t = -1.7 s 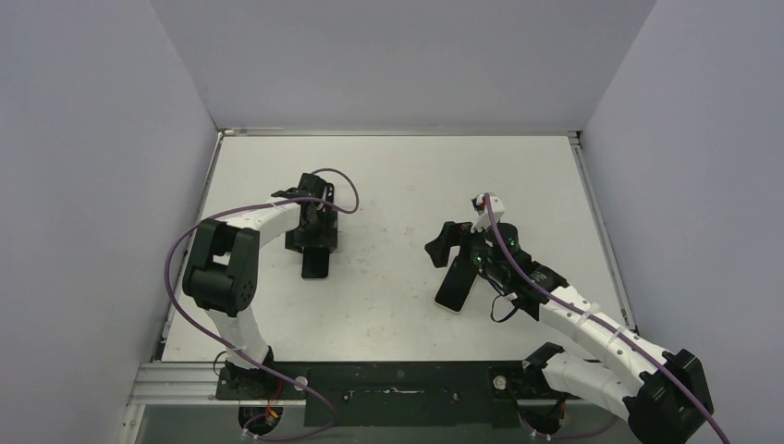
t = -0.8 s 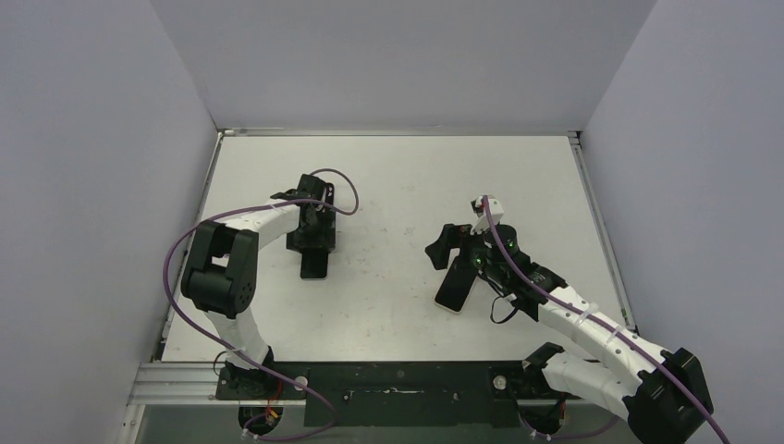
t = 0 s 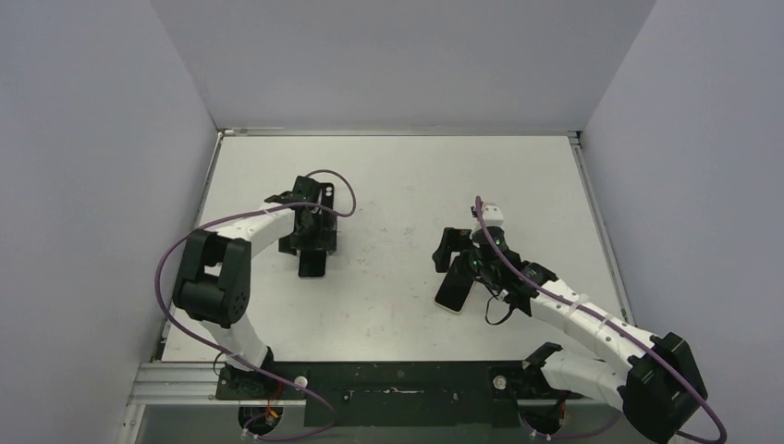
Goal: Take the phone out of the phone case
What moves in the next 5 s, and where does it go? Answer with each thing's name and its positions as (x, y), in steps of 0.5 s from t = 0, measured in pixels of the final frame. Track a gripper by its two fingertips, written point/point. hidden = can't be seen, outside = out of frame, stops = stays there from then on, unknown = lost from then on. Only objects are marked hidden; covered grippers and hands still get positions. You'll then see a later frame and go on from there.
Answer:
large black phone: (458, 282) (458, 282) (458, 282) (458, 282) (455, 281) (445, 277) (431, 282) (415, 290) (407, 290) (407, 284) (408, 281)
beige phone case: (458, 283) (458, 283) (458, 283) (458, 283) (455, 282) (445, 278) (431, 283) (415, 291) (407, 292) (407, 286) (408, 282)
robot's left gripper: (296, 253)/(330, 252) (293, 246)/(328, 247) (297, 251)/(332, 255) (301, 251)/(337, 258) (304, 253)/(340, 259) (331, 251)/(364, 249) (336, 254)/(368, 250) (312, 240)/(347, 245) (311, 234)/(345, 246) (327, 229)/(355, 252) (372, 254)/(396, 279)
robot's right gripper: (433, 256)/(468, 256) (442, 266)/(479, 273) (440, 278)/(477, 286) (435, 290)/(472, 298) (437, 292)/(468, 290) (430, 287)/(455, 271) (424, 297)/(444, 278) (409, 312)/(416, 285) (411, 312)/(416, 278) (434, 284)/(451, 252) (451, 251)/(487, 240)

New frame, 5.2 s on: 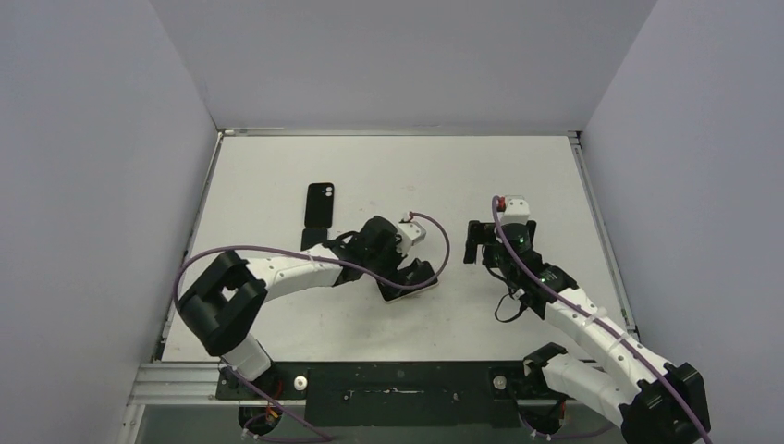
large black phone: (408, 281) (408, 281) (405, 279) (401, 273) (404, 267) (410, 266) (412, 258) (417, 236) (414, 222) (402, 218) (399, 217)
beige phone case: (408, 282) (408, 282) (405, 280) (401, 274) (404, 268) (411, 267) (414, 258) (418, 236) (414, 222) (402, 218) (399, 217)
robot's left gripper: (385, 259)/(408, 284) (401, 264)/(420, 293) (404, 270)/(417, 291) (389, 265)/(409, 276) (398, 265)/(420, 261) (404, 267)/(422, 257) (398, 261)/(416, 252) (377, 216)/(397, 215) (385, 210)/(401, 218) (394, 204)/(402, 209) (396, 199)/(397, 199)
robot's right gripper: (468, 243)/(506, 243) (479, 245)/(518, 251) (481, 246)/(520, 253) (465, 254)/(500, 262) (424, 267)/(454, 273) (406, 273)/(427, 276) (408, 268)/(413, 269) (426, 240)/(430, 240) (413, 227)/(415, 225) (406, 228)/(407, 226) (402, 228)/(403, 224)

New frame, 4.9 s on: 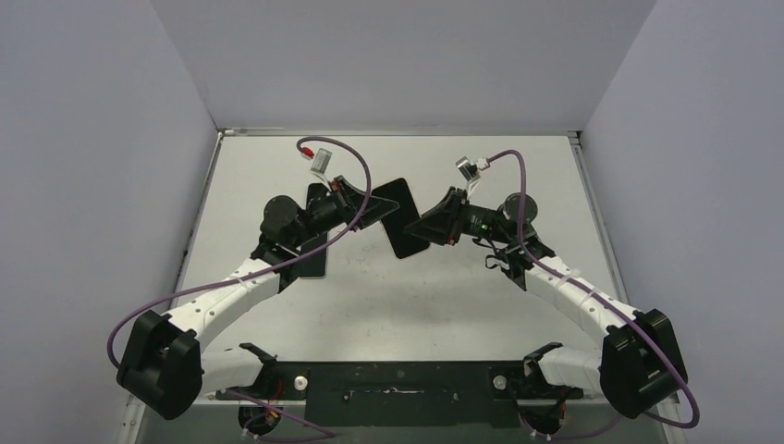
large black phone: (401, 218) (384, 204) (379, 199) (378, 197) (378, 200) (380, 206) (375, 215) (377, 227) (380, 231) (381, 234) (383, 237)
beige phone case: (401, 218) (384, 204) (379, 199) (378, 197) (378, 200) (380, 206) (375, 215) (377, 227) (380, 231) (381, 234) (383, 237)
robot's left gripper: (397, 201)/(398, 202) (374, 190)/(376, 189) (368, 188)/(369, 186) (368, 186)/(368, 184) (369, 187)/(369, 184) (371, 194)/(371, 192) (371, 197)/(372, 198) (376, 210)/(376, 211) (380, 212)/(380, 213) (382, 213)/(382, 214) (385, 216)/(385, 217)
robot's right gripper: (404, 228)/(404, 225) (395, 237)/(404, 228) (393, 233)/(397, 227) (391, 230)/(393, 227) (390, 233)/(393, 228) (399, 238)/(407, 222) (411, 248)/(423, 216) (398, 267)/(401, 237) (395, 268)/(394, 252) (395, 269)/(394, 261) (394, 262)/(394, 259)

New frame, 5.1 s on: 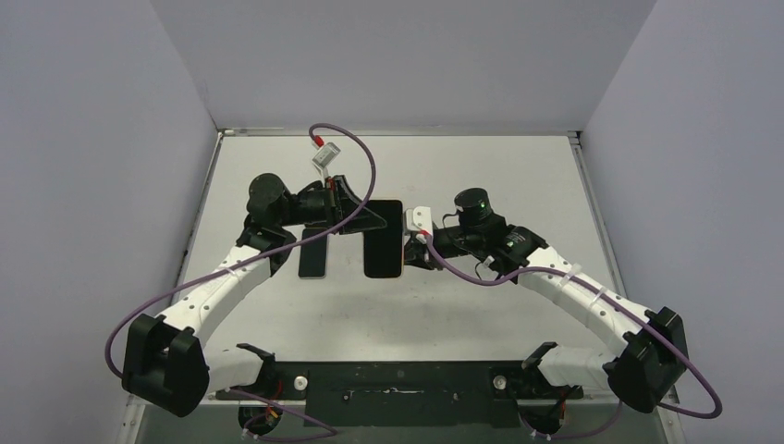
robot's right gripper: (395, 262)/(395, 257) (400, 279)/(398, 255) (394, 271)/(393, 258) (397, 266)/(396, 258) (400, 251)/(400, 249) (410, 263)/(410, 243) (400, 272)/(399, 249) (396, 267)/(396, 252) (397, 266)/(397, 261) (398, 263)/(397, 256) (399, 253)/(399, 247)

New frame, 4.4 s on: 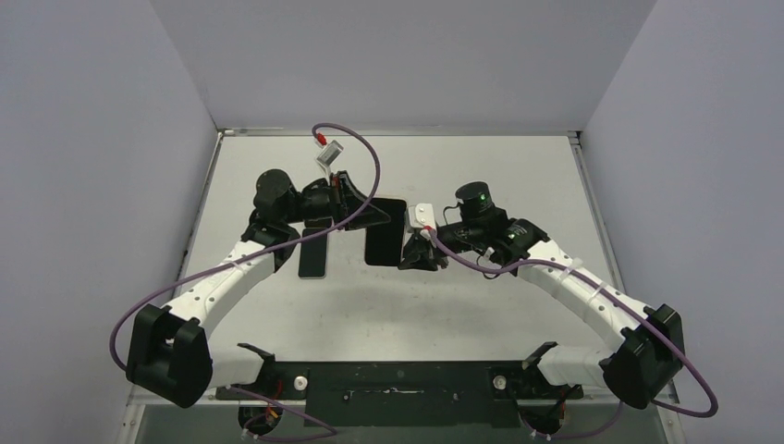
large black phone: (386, 232) (382, 227) (378, 223) (376, 214) (376, 211) (386, 214) (393, 217) (394, 215) (397, 209) (398, 203) (398, 201)
beige phone case: (386, 232) (382, 227) (378, 223) (376, 214) (376, 211) (386, 214) (393, 217) (394, 215) (397, 209) (398, 203) (398, 201)
robot's left gripper: (391, 214)/(391, 216) (391, 208)/(391, 209) (376, 204)/(377, 204) (369, 194)/(370, 193) (370, 191)/(370, 191) (379, 192)/(380, 191) (392, 196)/(393, 196) (384, 196)/(388, 199) (367, 206)/(376, 211) (366, 217)/(377, 221) (371, 218)/(382, 223)
robot's right gripper: (398, 264)/(397, 257) (397, 253)/(397, 248) (410, 249)/(422, 220) (402, 241)/(414, 230) (399, 238)/(406, 232) (395, 235)/(400, 230) (389, 231)/(391, 229) (389, 229)/(389, 228) (392, 222)/(392, 222) (392, 216)/(393, 215) (392, 214)/(393, 213)

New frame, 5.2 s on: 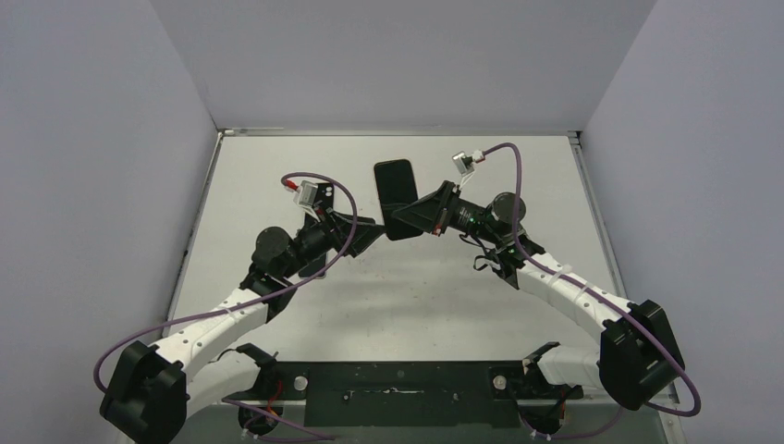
large black phone: (398, 200) (395, 202) (395, 208) (397, 224) (412, 224) (418, 225) (420, 225) (420, 227) (421, 228) (415, 237) (409, 237)
beige phone case: (398, 200) (395, 202) (393, 199) (372, 174) (364, 198) (358, 207) (351, 209) stops
robot's left gripper: (375, 220)/(385, 226) (383, 220)/(389, 224) (386, 215)/(387, 216) (363, 184)/(365, 184) (354, 211)/(357, 211) (345, 214)/(347, 213) (341, 219)/(344, 218) (340, 215)/(343, 215) (328, 212)/(341, 209) (332, 206)/(361, 197) (366, 226)/(393, 217)
robot's right gripper: (392, 213)/(393, 213) (390, 216)/(390, 216) (390, 220)/(391, 219) (389, 243)/(391, 243) (411, 235)/(414, 235) (415, 236)/(418, 235) (417, 238)/(419, 237) (417, 238)/(420, 237) (418, 239)/(420, 238) (410, 249)/(413, 248) (402, 249)/(405, 248)

